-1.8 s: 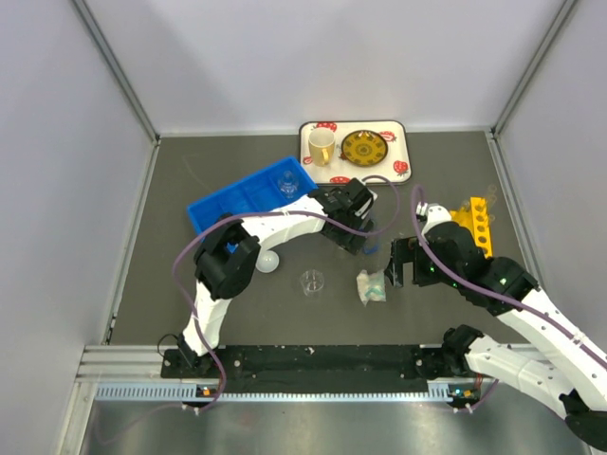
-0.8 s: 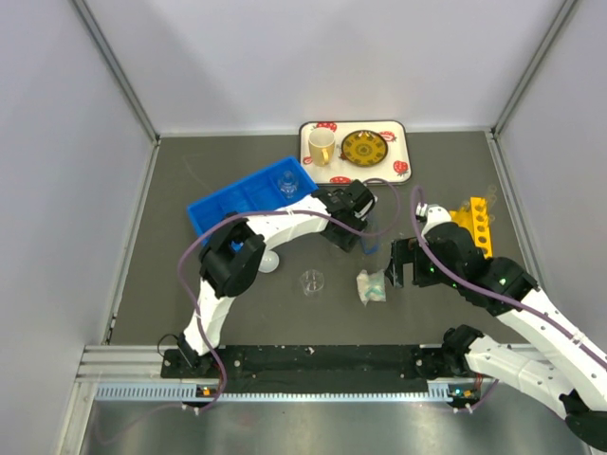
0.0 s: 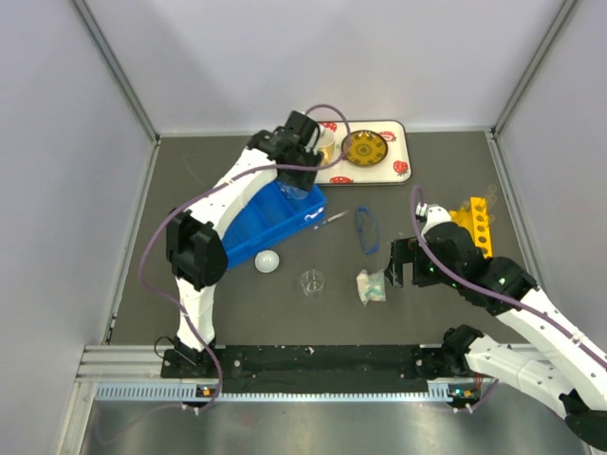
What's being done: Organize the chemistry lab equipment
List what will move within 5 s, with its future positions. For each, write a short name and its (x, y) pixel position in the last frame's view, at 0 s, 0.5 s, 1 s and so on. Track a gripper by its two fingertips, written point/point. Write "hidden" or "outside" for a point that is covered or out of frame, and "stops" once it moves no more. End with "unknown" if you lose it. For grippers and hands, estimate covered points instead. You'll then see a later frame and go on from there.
clear glass beaker: (312, 282) (312, 282) (312, 282) (312, 282) (312, 282) (312, 282) (312, 282) (312, 282) (313, 278) (312, 258) (285, 198)
robot's left gripper: (293, 185)/(308, 190) (292, 194)/(306, 199) (293, 205)/(306, 209) (291, 203)/(308, 208) (287, 189)/(306, 195) (274, 224)/(295, 232) (275, 272)/(300, 282) (288, 272)/(311, 280) (304, 275)/(307, 276) (308, 249)/(308, 249) (271, 193)/(271, 193)
robot's right gripper: (387, 271)/(421, 265) (387, 271)/(421, 265) (387, 271)/(421, 265) (386, 272)/(421, 266) (386, 271)/(420, 265) (383, 274)/(416, 267) (375, 270)/(408, 262) (376, 272)/(409, 264) stops

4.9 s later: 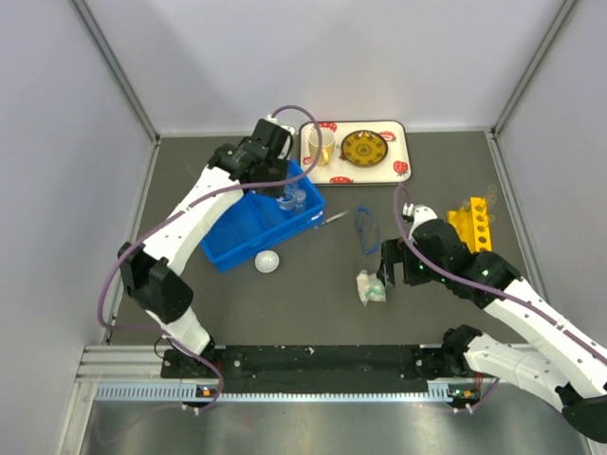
clear glass beaker: (286, 198) (270, 195) (263, 194) stops
robot's left gripper: (276, 193)/(276, 193) (258, 192)/(258, 192) (254, 193)/(254, 193) (250, 194)/(260, 193) (245, 180)/(255, 179) (239, 187)/(251, 187) (241, 231)/(252, 232) (240, 257)/(250, 258) (239, 259)/(249, 261) stops
robot's right gripper: (379, 273)/(412, 266) (373, 272)/(406, 264) (369, 272)/(401, 264) (366, 270)/(398, 263) (367, 268)/(400, 261) (358, 255)/(391, 248) (338, 247)/(368, 240) (290, 259)/(316, 251) (272, 266)/(293, 261) (270, 262)/(282, 260) (274, 260)/(275, 260)

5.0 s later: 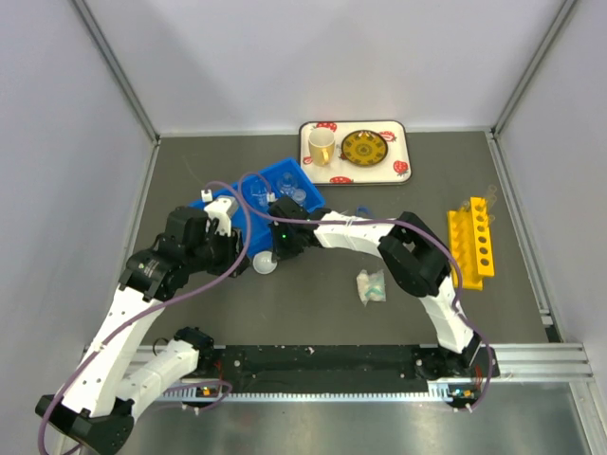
small white dish: (265, 263) (274, 254) (255, 217) (270, 206) (272, 210) (271, 215) stops
robot's right gripper: (274, 260)/(275, 260) (284, 250)/(285, 249) (267, 212)/(268, 211) (281, 203)/(282, 203) (282, 208)/(283, 208) (278, 213)/(281, 213) (275, 212)/(282, 211) (278, 194)/(286, 192) (339, 202)/(356, 198) (369, 229)/(386, 227) (370, 237)/(383, 234)

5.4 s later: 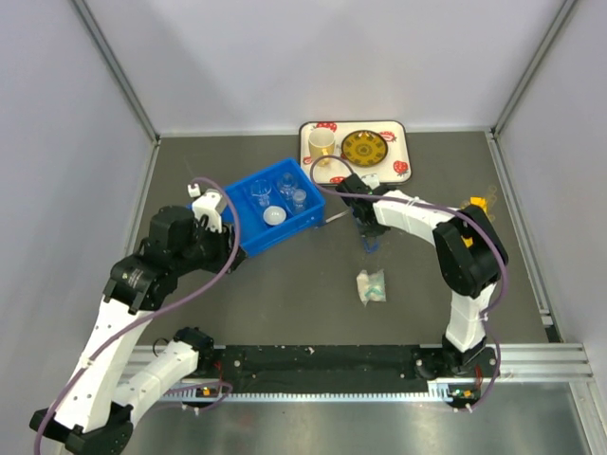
blue safety glasses: (367, 229) (327, 199) (282, 176) (234, 202) (236, 209) (239, 215) (239, 221) hidden (242, 227) hidden hidden
robot's left gripper: (236, 252)/(246, 254) (233, 247)/(244, 249) (219, 237)/(249, 246) (214, 238)/(245, 246) (214, 239)/(245, 247) (217, 239)/(247, 246) (224, 237)/(254, 243) (236, 228)/(266, 233) (287, 215)/(314, 226) (338, 191)/(359, 209) (339, 199)/(355, 221)
robot's right gripper: (378, 233)/(378, 233) (376, 214)/(376, 214) (299, 183)/(299, 183) (251, 209)/(252, 209) (247, 217)/(247, 216) (255, 220)/(255, 220) (247, 222)/(255, 219) (264, 193)/(279, 187) (361, 172)/(382, 170) (396, 201)/(418, 201) (395, 209)/(418, 208)

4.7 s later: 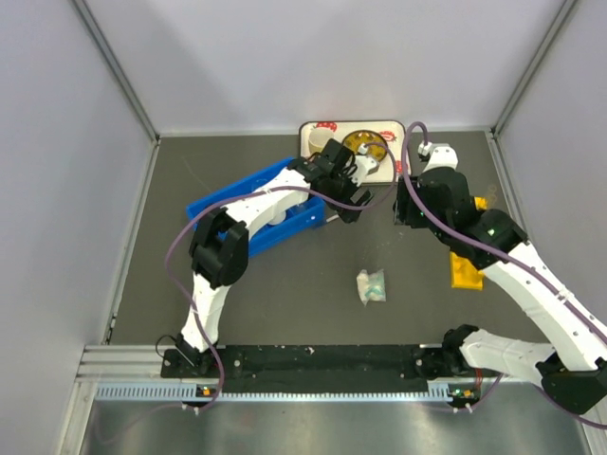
robot's left gripper: (337, 199)/(355, 218) (340, 198)/(355, 220) (335, 202)/(349, 223) (335, 207)/(346, 224) (334, 212)/(344, 227) (336, 215)/(342, 224) (333, 211)/(346, 227) (334, 209)/(349, 228) (344, 192)/(360, 212) (345, 199)/(361, 218) (340, 205)/(352, 219)

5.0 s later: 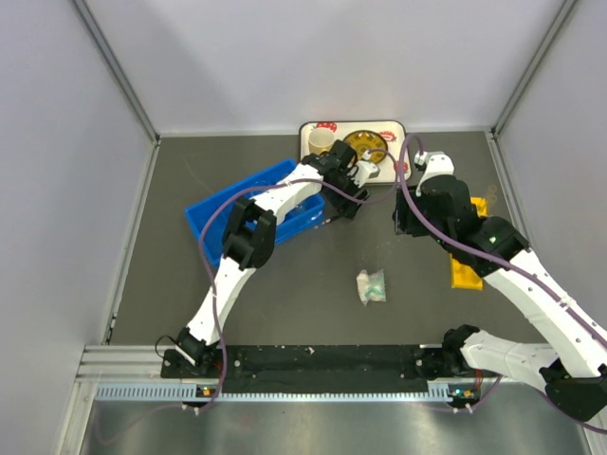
thin metal tweezers: (329, 221) (330, 221) (331, 226) (355, 246) (346, 218) (278, 202) (221, 228) (223, 236) stops
robot's left gripper: (340, 205)/(352, 219) (339, 212)/(345, 218) (345, 220)/(347, 222) (369, 239)/(369, 239) (363, 204)/(363, 204) (264, 176)/(264, 176) (215, 212)/(215, 212) (216, 225)/(216, 225) (215, 225)/(215, 225) (211, 228)/(218, 224) (205, 223)/(222, 214)
robot's right gripper: (396, 214)/(417, 212) (395, 219)/(416, 217) (397, 219)/(417, 217) (399, 220)/(419, 218) (403, 221)/(423, 219) (402, 219)/(421, 218) (393, 228)/(411, 226) (392, 232)/(409, 229) (390, 232)/(407, 230) (386, 236)/(402, 234) (378, 247)/(396, 244)

